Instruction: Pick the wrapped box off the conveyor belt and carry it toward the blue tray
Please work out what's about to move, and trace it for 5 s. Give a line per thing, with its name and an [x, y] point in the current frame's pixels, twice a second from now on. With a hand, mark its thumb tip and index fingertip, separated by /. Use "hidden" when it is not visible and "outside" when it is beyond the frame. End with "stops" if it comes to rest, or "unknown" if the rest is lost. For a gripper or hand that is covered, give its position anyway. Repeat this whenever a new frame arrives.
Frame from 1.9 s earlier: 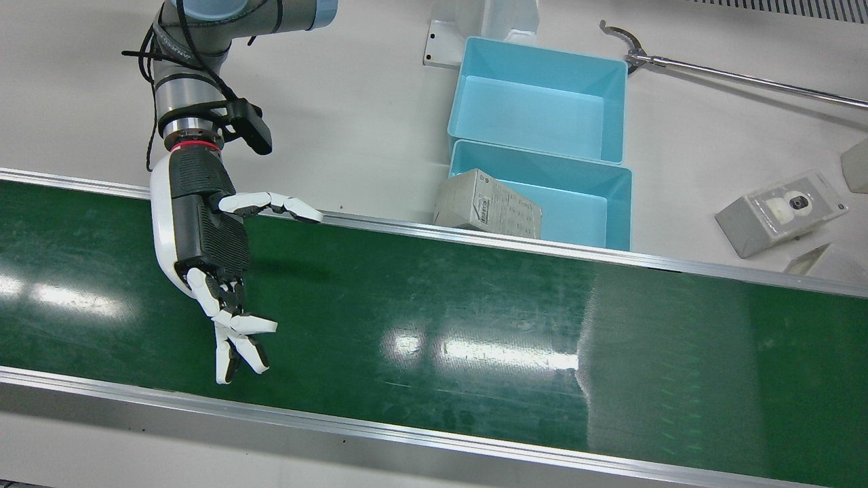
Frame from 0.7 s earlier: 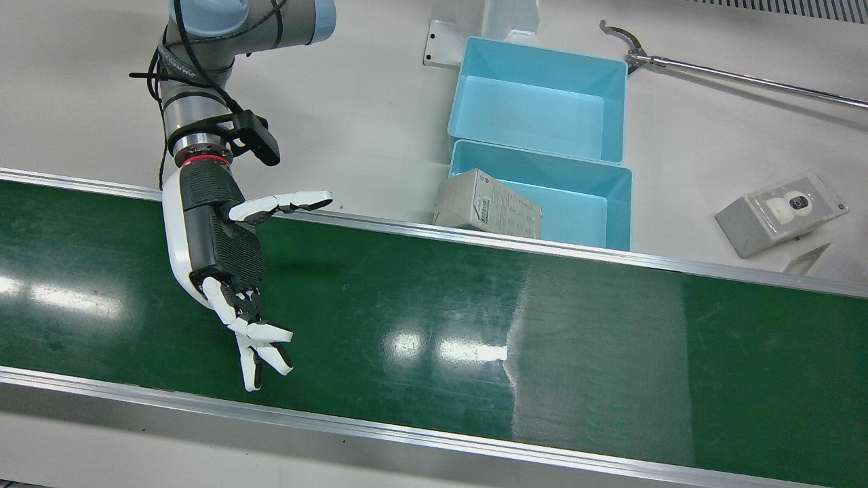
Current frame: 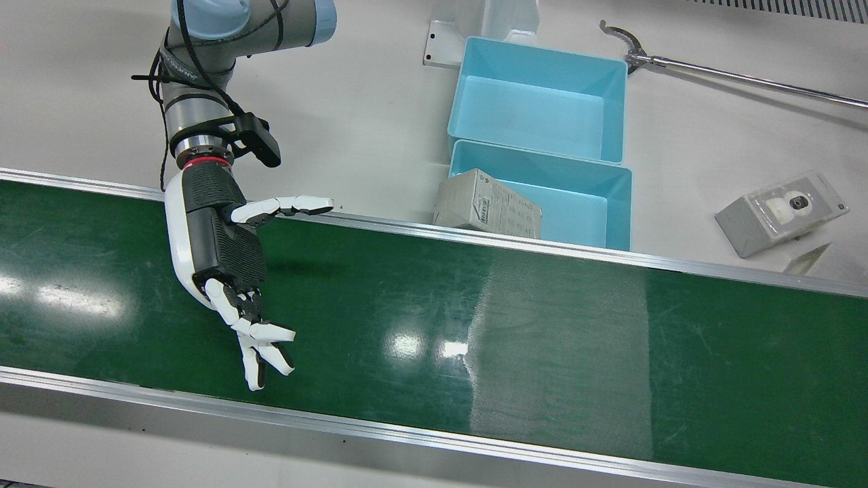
white plastic-wrapped box: hidden hidden hidden hidden hidden [860, 374] [854, 365] [841, 358] [822, 353] [803, 348] [776, 343]
grey box with camera picture: hidden hidden hidden hidden hidden [808, 146] [865, 220] [861, 214] hidden hidden hidden

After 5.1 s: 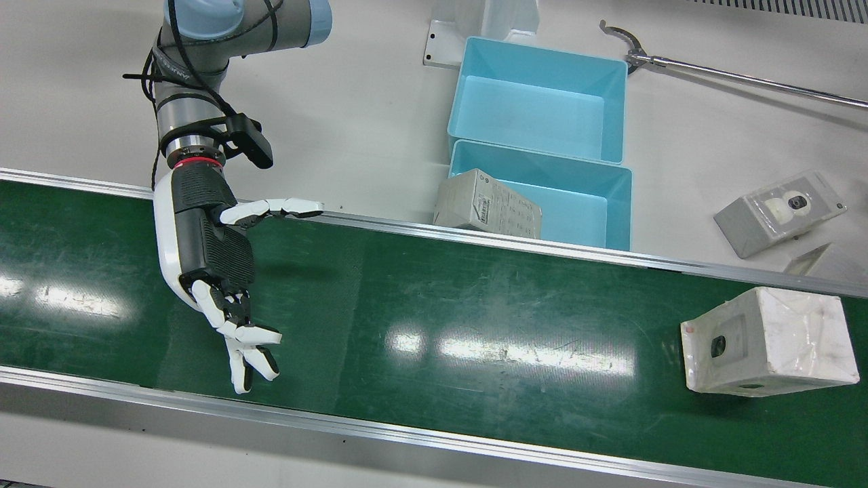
white plastic-wrapped box: [770, 342] [737, 337] [704, 332] [667, 327] [632, 322] [598, 318] [563, 312] [528, 308] [494, 303] [460, 298] [423, 293]

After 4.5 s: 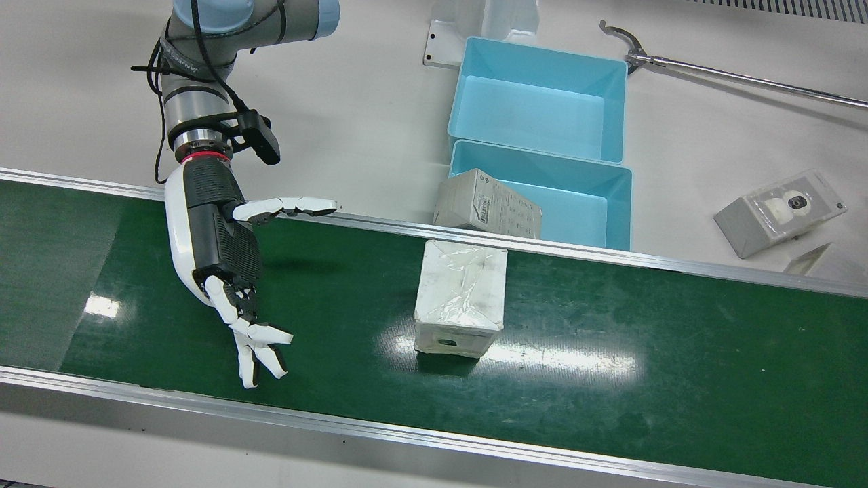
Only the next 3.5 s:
white plastic-wrapped box: [460, 298] [423, 293] [387, 288] [352, 284] [325, 279] [328, 274] [431, 225] [559, 167]
five-fingered robot hand: [336, 206]/[292, 339] [337, 213]/[293, 344] [338, 220]/[294, 349] [340, 226]/[300, 350] [345, 231]/[311, 347] [355, 235]/[341, 327] [435, 191]/[438, 269] [533, 134]/[552, 202]

